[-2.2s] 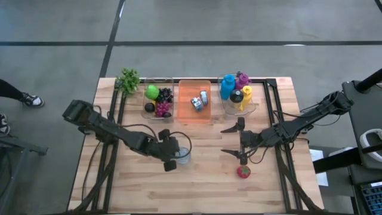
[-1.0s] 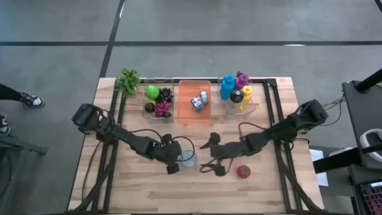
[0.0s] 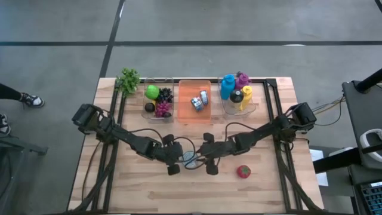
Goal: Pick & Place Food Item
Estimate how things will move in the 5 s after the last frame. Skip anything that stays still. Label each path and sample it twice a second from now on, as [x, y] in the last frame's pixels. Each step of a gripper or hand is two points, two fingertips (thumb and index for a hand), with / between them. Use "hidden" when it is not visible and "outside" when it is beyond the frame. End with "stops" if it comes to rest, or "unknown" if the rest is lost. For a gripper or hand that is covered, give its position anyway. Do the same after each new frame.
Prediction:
blue tuna can: [190, 159] [190, 159] [190, 159] [190, 158] [191, 157] [191, 155] [191, 152] stops
robot's right gripper: [196, 160]/[196, 153] [197, 157]/[196, 156] [196, 155]/[196, 155] [197, 154]/[197, 154] [197, 154]/[197, 154] [198, 153]/[198, 153] [198, 153]/[198, 153] [203, 144]/[203, 144] [202, 149]/[202, 149] [202, 151]/[202, 150] [201, 155]/[202, 150]

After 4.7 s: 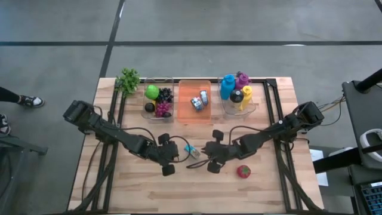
blue tuna can: [192, 152] [192, 151] [192, 151] [192, 151] [192, 151] [191, 150] [191, 150] [191, 149] [192, 145] [194, 128] [194, 106]
robot's right gripper: [202, 151]/[202, 150] [200, 157]/[201, 149] [196, 160]/[198, 149] [192, 159]/[194, 147] [192, 157]/[195, 145] [192, 155]/[196, 144] [192, 154]/[195, 146] [193, 153]/[194, 148] [194, 150]/[196, 145] [195, 133]/[198, 128] [196, 109]/[200, 106]

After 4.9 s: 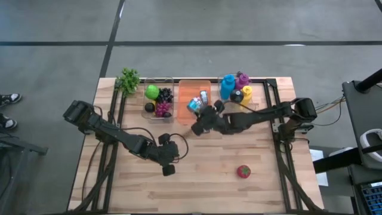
yellow-green ball: hidden hidden hidden hidden hidden hidden [24, 53] [25, 42] hidden hidden hidden
human hand: outside outside outside outside outside outside [20, 55]/[26, 50] [22, 44]/[28, 40] outside outside outside
robot's right gripper: [195, 113]/[199, 109] [195, 105]/[199, 102] [191, 109]/[195, 107] [192, 110]/[196, 108] [192, 112]/[196, 109] [191, 112]/[196, 109] [190, 112]/[197, 108] [190, 110]/[197, 105] [191, 112]/[197, 106] [193, 129]/[197, 122] [213, 146]/[214, 143]

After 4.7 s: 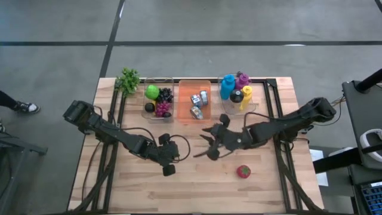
robot's left gripper: [179, 155]/[179, 155] [179, 155]/[179, 156] [179, 155]/[179, 156] [180, 156]/[180, 156] [182, 159]/[182, 159] [184, 162]/[184, 162] stops
robot's right gripper: [200, 134]/[202, 129] [222, 153]/[222, 151] [235, 177]/[235, 175] [237, 182]/[236, 178] [241, 182]/[240, 173] [242, 183]/[242, 170] [245, 174]/[250, 160] [241, 176]/[247, 164] stops

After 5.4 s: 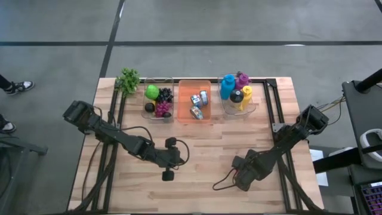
red toy tomato: [241, 174] hidden hidden hidden hidden hidden hidden hidden [192, 169] stops
robot's left gripper: [184, 162]/[184, 162] [184, 162]/[184, 162] [179, 164]/[179, 164] [173, 167]/[172, 167] [172, 167]/[172, 168] [172, 168]/[172, 168] [172, 168]/[172, 168] [172, 168]/[172, 168] [171, 168]/[171, 168] [171, 167]/[171, 167] [173, 162]/[173, 162]
robot's right gripper: [240, 176]/[245, 166] [236, 177]/[239, 168] [212, 168]/[215, 158] [197, 170]/[197, 160] [190, 175]/[189, 165] [190, 175]/[189, 164] [190, 176]/[189, 163] [191, 175]/[191, 161] [197, 175]/[195, 160] [213, 174]/[210, 156] [227, 195]/[221, 175]

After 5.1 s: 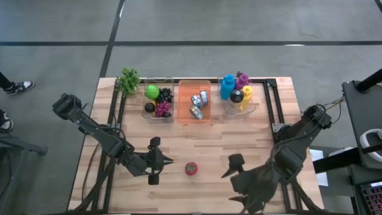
robot's left gripper: [173, 161]/[173, 162] [175, 163]/[174, 167] [177, 169]/[177, 169] [186, 167]/[185, 175] [189, 166]/[189, 179] [189, 166]/[188, 180] [188, 163]/[188, 177] [191, 159]/[193, 176] [191, 158]/[194, 174] stops

